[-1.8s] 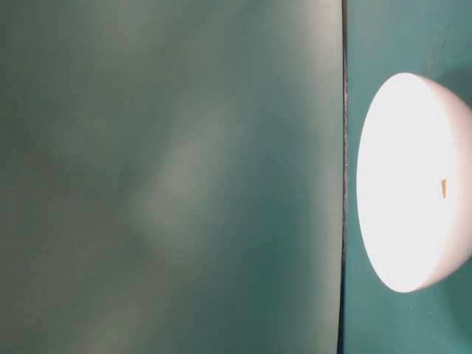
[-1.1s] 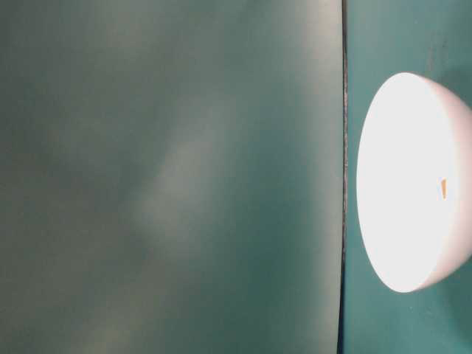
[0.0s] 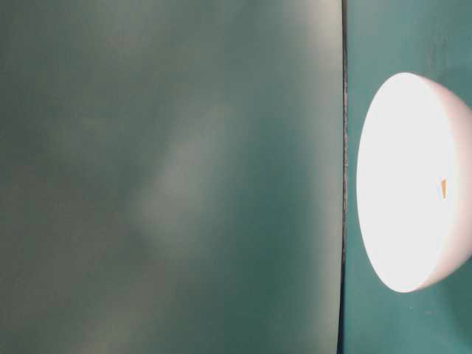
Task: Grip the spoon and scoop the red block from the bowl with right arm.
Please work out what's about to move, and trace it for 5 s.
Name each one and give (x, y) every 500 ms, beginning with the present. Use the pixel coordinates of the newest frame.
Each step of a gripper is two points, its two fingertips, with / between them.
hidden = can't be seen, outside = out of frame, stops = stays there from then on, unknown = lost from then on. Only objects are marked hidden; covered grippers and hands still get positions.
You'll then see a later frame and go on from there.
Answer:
red plastic spoon: hidden hidden hidden (419, 28) (341, 60) (292, 93) (361, 101) (404, 121) (415, 146) (417, 157) (417, 161)
robot's right gripper: outside outside outside outside outside (229, 14)/(256, 18) (322, 60)/(327, 55) (364, 67)/(364, 62) (376, 131)/(373, 124) (387, 111)/(384, 107) (385, 115)/(385, 110)

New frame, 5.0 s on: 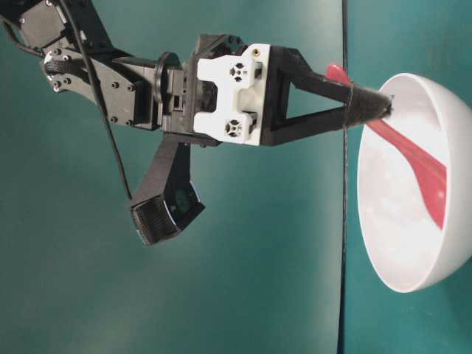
red plastic spoon: (417, 161) (384, 196) (354, 175) (327, 55) (433, 7) hidden hidden hidden hidden hidden hidden
robot's right gripper: (384, 117)/(384, 111) (364, 133)/(367, 127) (323, 130)/(330, 123) outside outside outside outside outside outside outside outside

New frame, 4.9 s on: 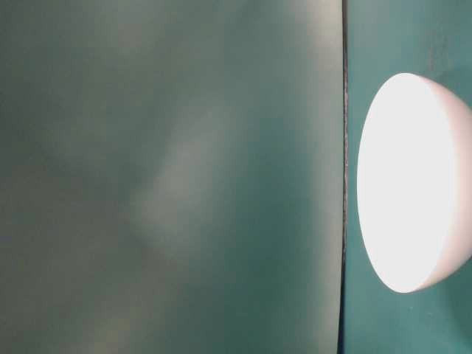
red plastic spoon: hidden hidden hidden hidden hidden (437, 52) (427, 77) (418, 101) (419, 127) (422, 143) (419, 142)
robot's right gripper: outside outside outside outside outside outside (299, 2)/(301, 18) (334, 73)/(323, 84) (376, 106)/(358, 117) (382, 104)/(364, 112) (366, 103)/(350, 111)

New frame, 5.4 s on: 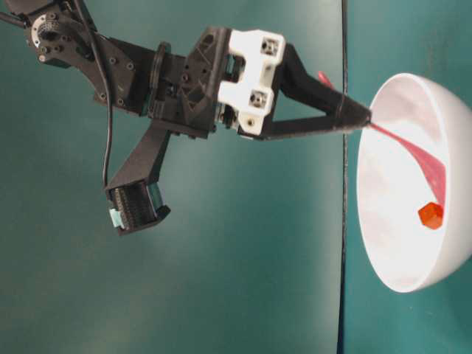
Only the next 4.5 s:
red plastic spoon: (421, 161) (421, 164) (422, 167) (409, 167) (378, 168) (346, 170) (281, 160) (212, 146) stops
small red block: (431, 215) (423, 216) (415, 217) (405, 214) (378, 214) (350, 214) (286, 206) (215, 195) stops
robot's right gripper: (369, 129)/(353, 133) (365, 144)/(350, 145) (391, 133)/(373, 133) (387, 120)/(371, 120) (372, 115)/(355, 115) (331, 122)/(318, 122) (236, 96)/(235, 101) (172, 81)/(179, 87) (172, 82)/(179, 88) (172, 85)/(177, 92)

